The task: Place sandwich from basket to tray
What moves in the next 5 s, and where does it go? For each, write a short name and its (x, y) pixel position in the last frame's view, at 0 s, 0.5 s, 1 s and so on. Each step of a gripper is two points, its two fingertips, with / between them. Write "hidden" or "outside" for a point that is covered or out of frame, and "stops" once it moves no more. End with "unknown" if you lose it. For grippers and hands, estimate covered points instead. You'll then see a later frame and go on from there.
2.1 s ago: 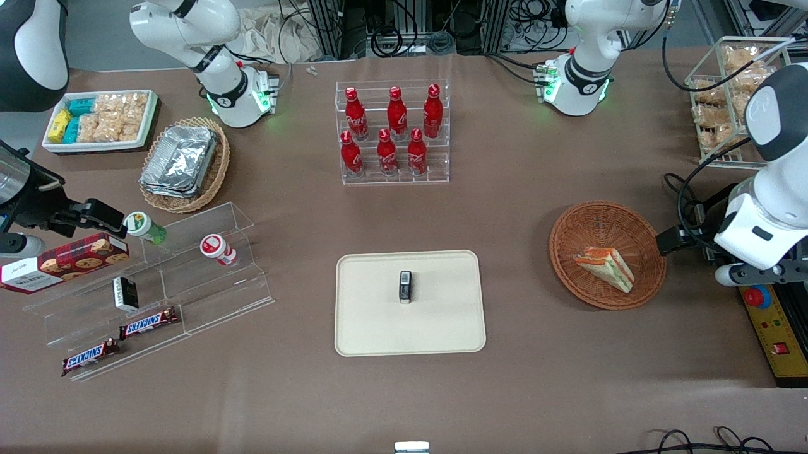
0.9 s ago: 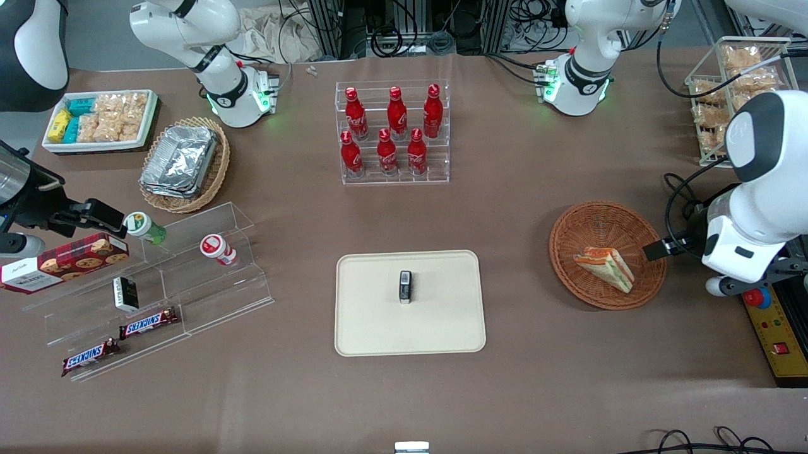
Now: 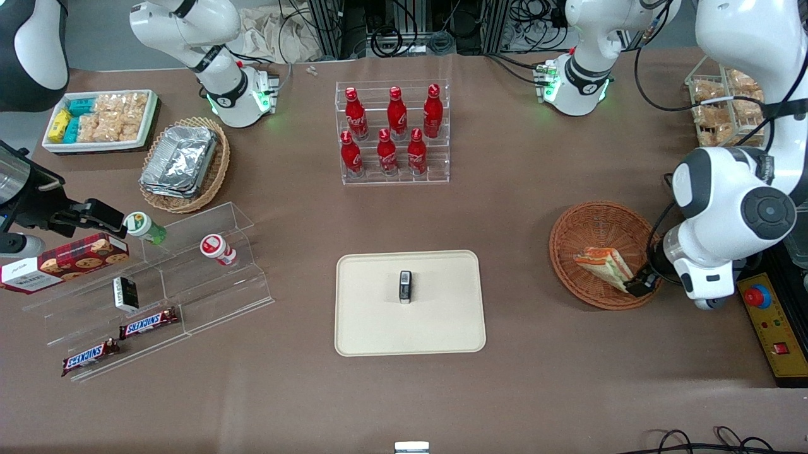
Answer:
wrapped triangular sandwich: (607, 267) (607, 267) (607, 267) (607, 267) (607, 267) (607, 267) (608, 267) (617, 265) (663, 257) (705, 258) (655, 259)
gripper: (629, 287)/(648, 256) (616, 285)/(628, 253) (608, 279)/(620, 247) (606, 276)/(619, 245) (602, 278)/(614, 248) (600, 276)/(611, 249) (603, 268)/(607, 261) (611, 266)/(615, 259) (662, 255)/(667, 250) (700, 250)/(708, 247) (647, 249)/(655, 248)

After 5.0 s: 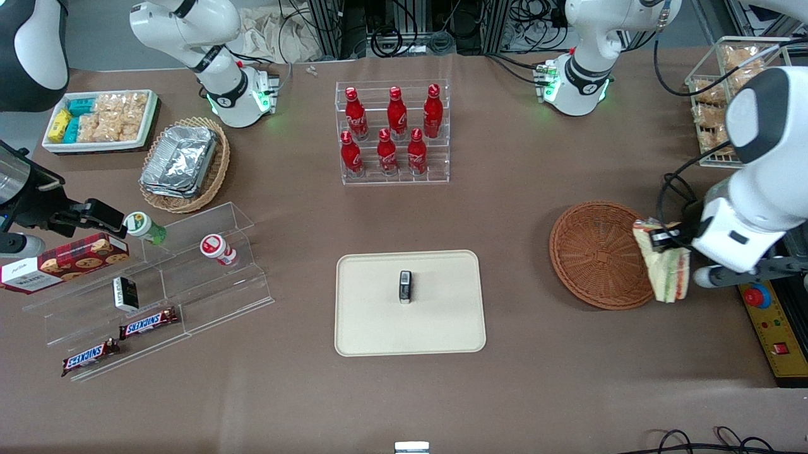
wrapped triangular sandwich: (664, 260) (565, 253) (487, 261) (459, 278) (456, 286) (450, 287) (448, 288) (457, 292) stops
gripper: (653, 250)/(662, 248) (559, 242)/(567, 241) (472, 248)/(480, 247) (449, 269)/(456, 269) (445, 275)/(452, 274) (441, 274)/(447, 274) (443, 279)/(449, 279) (451, 285)/(458, 284) (441, 284)/(466, 283) (435, 288)/(470, 285) (459, 296)/(498, 291)

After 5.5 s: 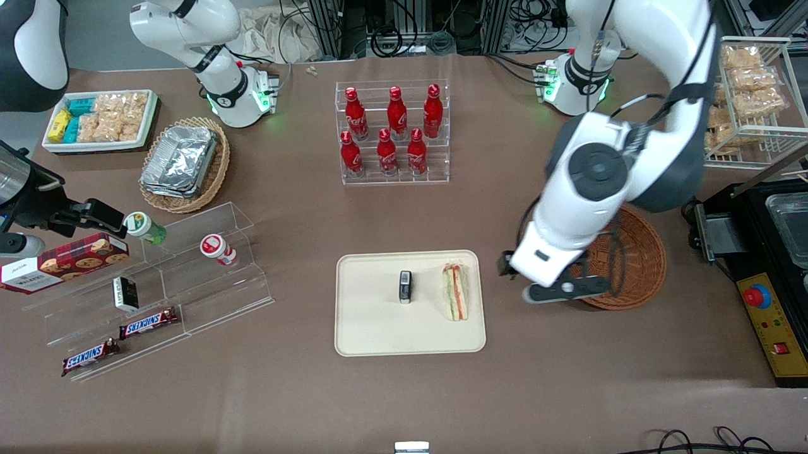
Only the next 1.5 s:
gripper: (512, 277)/(557, 271) (589, 258)/(634, 253) (631, 238)/(678, 233) (649, 235)/(697, 229)

